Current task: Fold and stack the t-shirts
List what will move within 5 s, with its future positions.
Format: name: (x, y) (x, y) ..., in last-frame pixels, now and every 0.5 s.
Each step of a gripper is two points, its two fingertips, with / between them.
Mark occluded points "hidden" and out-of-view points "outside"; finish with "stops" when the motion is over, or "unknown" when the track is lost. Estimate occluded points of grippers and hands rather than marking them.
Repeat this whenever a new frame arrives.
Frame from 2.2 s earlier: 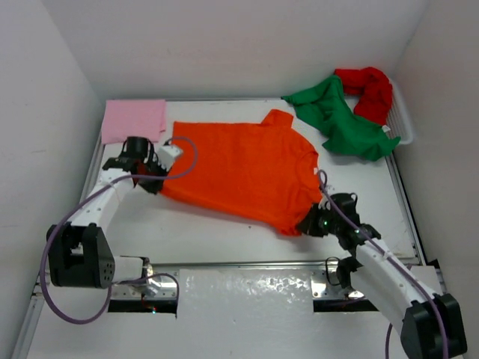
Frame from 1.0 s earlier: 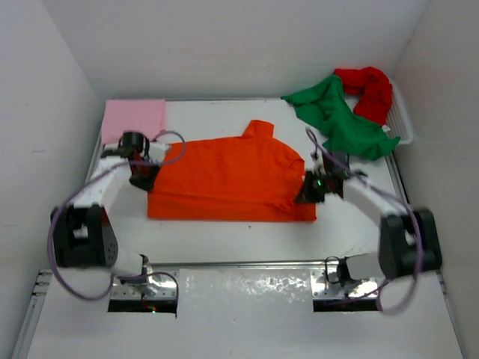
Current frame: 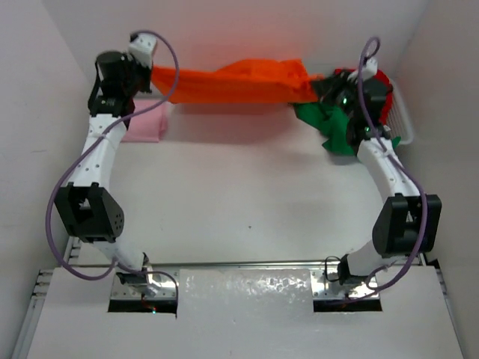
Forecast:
orange t-shirt: (238, 84) (240, 153) (240, 163) (239, 160) (239, 159) (239, 159) (239, 159) (239, 163) (238, 172) (236, 179) (236, 179)
robot's left gripper: (146, 70)/(146, 70) (156, 182)/(156, 182) (154, 204)/(154, 204) (156, 181)/(156, 181) (158, 174)/(158, 174) (142, 157)/(157, 160) (148, 183)/(164, 185) (162, 188)/(162, 188) (141, 206)/(154, 209) (240, 153)/(246, 165) (262, 184)/(268, 194)
robot's right gripper: (313, 79)/(313, 79) (294, 201)/(294, 201) (295, 208)/(295, 208) (291, 177)/(291, 177) (290, 172)/(290, 172) (296, 153)/(302, 155) (305, 179)/(320, 185) (308, 198)/(308, 198) (306, 215)/(320, 222) (314, 173)/(316, 174) (288, 180)/(291, 181)

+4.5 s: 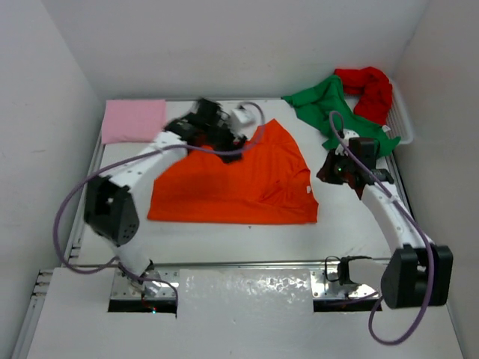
robot's left gripper: (232, 147)/(238, 157) (261, 184)/(267, 194) (266, 189)/(266, 189) (256, 194)/(256, 194) (256, 189)/(256, 189) (256, 187)/(256, 187) (256, 187)/(256, 187) (253, 184)/(254, 187) (248, 155)/(261, 172) (140, 183)/(162, 188) (147, 211)/(152, 212)
robot's right gripper: (317, 174)/(319, 174) (289, 179)/(292, 181) (281, 186)/(286, 188) (286, 188)/(286, 188) (290, 179)/(292, 180) (271, 183)/(278, 183) (275, 182)/(275, 182) (283, 170)/(283, 170) (298, 174)/(309, 177) (301, 211)/(313, 216) (302, 215)/(302, 216)

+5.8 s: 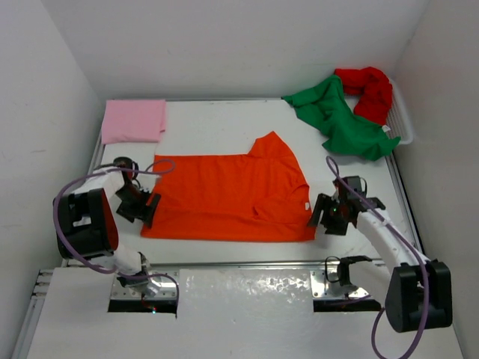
orange t-shirt: (233, 195) (233, 195) (233, 195) (233, 195) (232, 198) (231, 206) (231, 210) stops
robot's left gripper: (136, 222)/(149, 227) (134, 158)/(148, 160) (147, 157)/(159, 157) (162, 154)/(166, 155) (162, 162)/(162, 162) (154, 183)/(154, 183) (151, 188)/(151, 188) (144, 196)/(150, 201) (160, 188)/(160, 188) (155, 188)/(161, 194) (256, 183)/(257, 198)
robot's right gripper: (307, 223)/(322, 231) (289, 132)/(301, 135) (271, 132)/(281, 135) (271, 135)/(275, 136) (278, 158)/(278, 158) (290, 183)/(290, 183) (296, 191)/(296, 191) (296, 202)/(296, 202) (295, 202)/(295, 202) (294, 204)/(294, 204) (292, 213)/(292, 213)

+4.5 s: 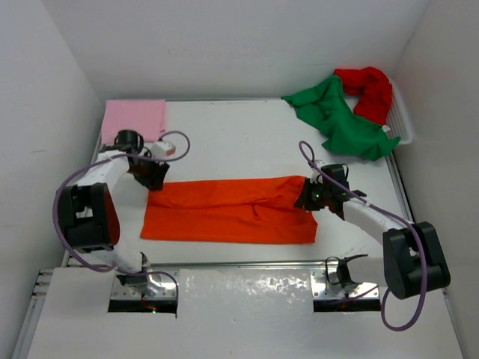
robot's left gripper: (156, 182)/(162, 188) (258, 188)/(259, 203) (269, 201)/(270, 206) (275, 195)/(275, 195) (265, 214)/(265, 217) (263, 220)/(261, 230) (245, 177)/(247, 188) (160, 186)/(171, 192) (152, 189)/(163, 194) (151, 184)/(162, 190) (153, 174)/(160, 182)
robot's right gripper: (294, 204)/(294, 204) (292, 213)/(292, 213) (290, 212)/(290, 212) (296, 206)/(296, 206) (292, 219)/(296, 219) (293, 209)/(293, 209) (302, 196)/(308, 198) (302, 190)/(307, 192) (301, 191)/(301, 191) (305, 183)/(310, 186) (297, 181)/(302, 181)

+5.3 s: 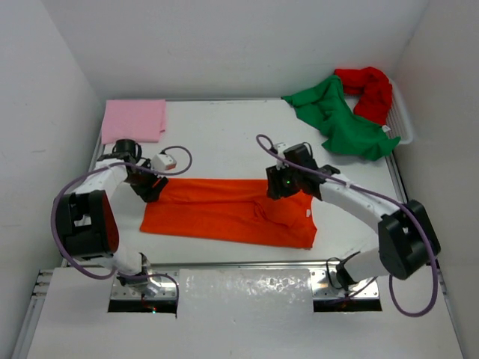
robot's left gripper: (150, 189)/(157, 199) (150, 185)/(158, 195) (156, 195)/(160, 200) (155, 195)/(160, 202) (157, 199)/(157, 199) (154, 187)/(154, 187) (152, 191)/(153, 191) (184, 187)/(187, 194) (229, 203)/(230, 211) (232, 201)/(232, 208) (232, 206)/(232, 206)
robot's right gripper: (267, 193)/(277, 191) (259, 198)/(264, 197) (260, 200)/(261, 199) (256, 205)/(260, 203) (262, 206)/(262, 206) (260, 211)/(260, 211) (261, 220)/(267, 217) (260, 189)/(268, 188) (260, 194)/(269, 193) (262, 190)/(270, 188) (277, 189)/(287, 186)

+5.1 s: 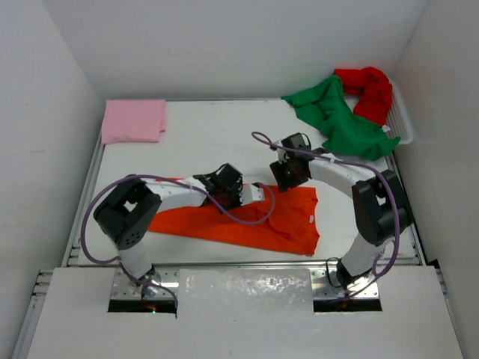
orange t-shirt: (234, 215) (234, 215) (234, 215) (234, 215) (234, 214) (234, 213) (234, 212) (234, 212) (234, 211) (235, 198) (236, 185)
robot's left gripper: (232, 207)/(232, 207) (231, 208)/(231, 208) (231, 210)/(231, 217) (214, 162)/(221, 175) (146, 188)/(158, 193) (157, 196)/(162, 205) (157, 205)/(157, 206) (156, 206)/(157, 208) (147, 172)/(154, 182) (144, 186)/(153, 192) (145, 197)/(154, 204)
robot's right gripper: (279, 189)/(290, 185) (284, 192)/(294, 189) (282, 190)/(293, 187) (299, 169)/(310, 169) (307, 194)/(317, 194) (306, 191)/(314, 192) (306, 189)/(310, 190) (305, 188)/(309, 188) (305, 187)/(310, 187) (294, 167)/(299, 167) (271, 124)/(285, 126)

